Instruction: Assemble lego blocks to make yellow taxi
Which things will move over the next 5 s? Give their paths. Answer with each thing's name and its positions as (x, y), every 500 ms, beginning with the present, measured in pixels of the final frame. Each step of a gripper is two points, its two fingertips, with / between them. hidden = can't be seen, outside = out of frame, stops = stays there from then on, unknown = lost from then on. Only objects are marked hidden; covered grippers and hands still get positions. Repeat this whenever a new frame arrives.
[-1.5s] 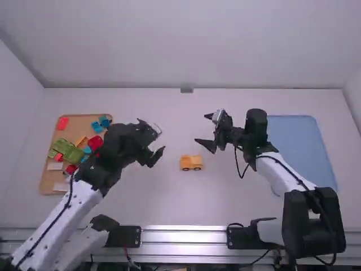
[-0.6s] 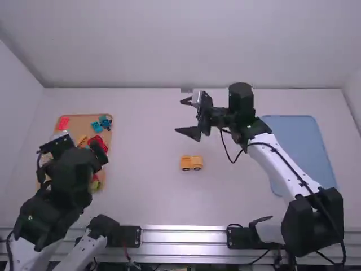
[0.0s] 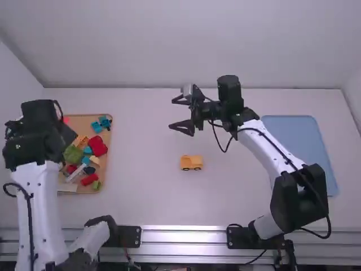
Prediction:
robot's left gripper: (36, 156)/(62, 134) (37, 164)/(58, 142) (80, 152)/(90, 142) (88, 164)/(95, 157) (91, 161)/(97, 154) (92, 166)/(98, 159) (95, 167)/(100, 159) (95, 165)/(100, 160) (96, 164)/(100, 160) (95, 130)/(99, 128) (147, 126)/(151, 128)
robot's right gripper: (170, 126)/(173, 102) (171, 124)/(174, 100) (169, 122)/(174, 97) (169, 117)/(175, 94) (169, 117)/(176, 94) (169, 117)/(176, 94) (169, 117)/(176, 94) (169, 117)/(176, 94) (168, 117)/(175, 93) (167, 113)/(175, 91) (163, 119)/(165, 103)

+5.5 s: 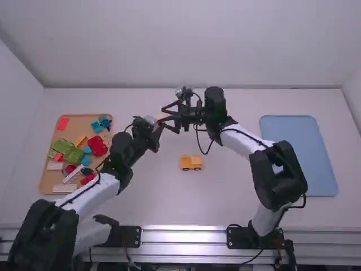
small yellow lego block: (160, 118) (162, 115) (160, 115) (184, 118) hidden hidden (164, 163) stops
robot's left gripper: (160, 121)/(164, 124) (162, 118)/(165, 120) (154, 114)/(173, 124) (153, 127)/(173, 135) (129, 116)/(155, 126) (89, 141)/(119, 140) (88, 143)/(118, 141) (88, 144)/(118, 142) (93, 141)/(123, 141) (127, 126)/(152, 136) (154, 135)/(165, 152)
robot's right gripper: (158, 122)/(162, 110) (158, 119)/(162, 113) (157, 117)/(159, 114) (184, 113)/(189, 110) (184, 122)/(189, 118) (160, 148)/(162, 143) (161, 165)/(162, 159) (159, 169)/(163, 149) (158, 127)/(168, 106) (189, 134)/(209, 115) (209, 141)/(230, 125)

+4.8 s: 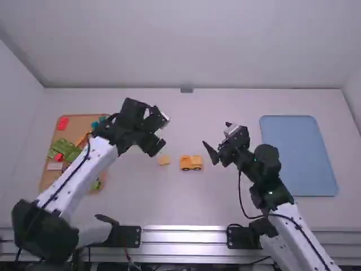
robot's left gripper: (148, 127)/(164, 144) (159, 141)/(166, 155) (162, 151)/(168, 164) (163, 156)/(168, 165) (162, 160)/(166, 166) (160, 161)/(165, 163) (158, 163)/(162, 159) (165, 163)/(165, 157) (165, 173)/(164, 152) (150, 160)/(158, 138) (126, 123)/(152, 127)
robot's right gripper: (204, 142)/(225, 124) (211, 135)/(230, 120) (210, 143)/(222, 122) (209, 147)/(220, 124) (209, 147)/(219, 124) (209, 147)/(219, 125) (209, 147)/(219, 124) (209, 147)/(219, 125) (209, 147)/(219, 125) (209, 147)/(219, 125) (203, 146)/(214, 122)

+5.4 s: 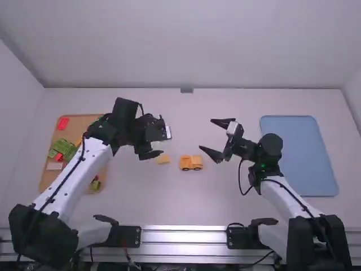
small yellow lego block: (162, 159) (162, 159) (163, 159) (164, 160) (164, 159) (164, 159) (165, 159) (172, 160) (177, 159) (180, 158) (184, 160)
robot's left gripper: (158, 125)/(162, 151) (171, 140)/(170, 164) (164, 142)/(167, 163) (161, 150)/(165, 169) (162, 153)/(165, 165) (165, 157)/(166, 163) (166, 158)/(167, 164) (175, 158)/(175, 164) (176, 157)/(176, 163) (183, 158)/(183, 164) (184, 156)/(184, 163)
robot's right gripper: (200, 146)/(211, 121) (200, 158)/(207, 134) (202, 152)/(206, 128) (197, 161)/(199, 138) (199, 165)/(202, 143) (197, 168)/(200, 145) (199, 174)/(202, 152) (199, 175)/(204, 153) (194, 170)/(195, 149) (190, 173)/(191, 151) (191, 170)/(192, 156)

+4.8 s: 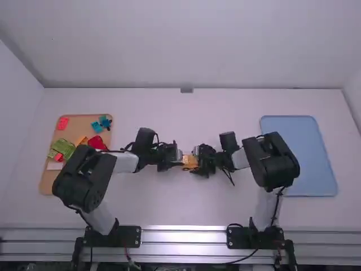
robot's left gripper: (183, 157)/(183, 163) (185, 155)/(185, 161) (187, 159)/(187, 165) (188, 151)/(188, 172) (183, 156)/(183, 156) (188, 160)/(188, 160) (187, 159)/(187, 159) (157, 104)/(172, 124) (116, 113)/(142, 117) (69, 144)/(95, 129) (46, 148)/(71, 128)
robot's right gripper: (191, 171)/(192, 152) (192, 170)/(193, 157) (191, 170)/(192, 158) (191, 171)/(192, 158) (191, 171)/(192, 158) (192, 170)/(193, 158) (191, 171)/(192, 157) (193, 172)/(195, 152) (199, 143)/(206, 118) (185, 130)/(190, 104) (172, 123)/(175, 99)

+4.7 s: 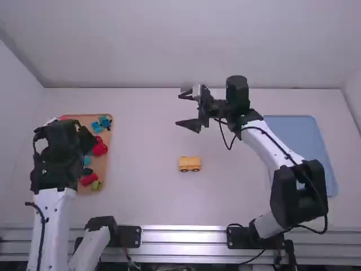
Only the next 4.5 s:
robot's left gripper: (59, 152)/(84, 134) (37, 155)/(59, 133) (25, 154)/(43, 132) (54, 110)/(80, 106) (57, 111)/(79, 119) (65, 129)/(76, 134) (72, 136)/(82, 141) (77, 141)/(85, 146) (79, 144)/(82, 145) (70, 117)/(75, 118)
robot's right gripper: (177, 123)/(179, 97) (170, 123)/(173, 99) (173, 119)/(177, 95) (166, 118)/(172, 95) (170, 113)/(179, 91) (169, 113)/(177, 91) (168, 113)/(177, 92) (168, 114)/(178, 92) (168, 114)/(178, 92) (172, 110)/(182, 90)

